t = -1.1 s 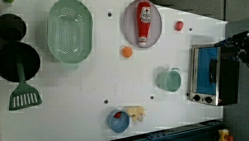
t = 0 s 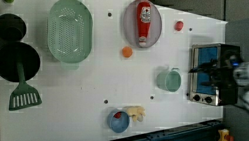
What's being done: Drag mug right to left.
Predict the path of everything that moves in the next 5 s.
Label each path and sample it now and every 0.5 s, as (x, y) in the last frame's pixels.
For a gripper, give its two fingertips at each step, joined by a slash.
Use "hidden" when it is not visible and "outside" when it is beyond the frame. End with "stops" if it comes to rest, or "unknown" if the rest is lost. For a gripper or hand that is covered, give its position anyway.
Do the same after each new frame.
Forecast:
green mug: (169, 80) (169, 80) (169, 80) (168, 80) (163, 80) (155, 79) (147, 79) (138, 80) (131, 79) (121, 79) (110, 78)
robot gripper: (189, 72)/(201, 84) (167, 78)/(176, 81) (159, 78)/(170, 80) (157, 81)/(166, 82) (151, 79)/(160, 80) (144, 79)/(152, 80) (135, 80)/(143, 81) (127, 79)/(135, 81) (119, 79)/(126, 81) (107, 79)/(115, 80) (94, 79)/(103, 80)

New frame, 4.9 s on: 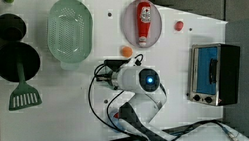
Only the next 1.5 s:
robot gripper: (96, 78)/(104, 79) (94, 75)/(103, 76) (102, 60)/(112, 64) (109, 45)/(121, 52)

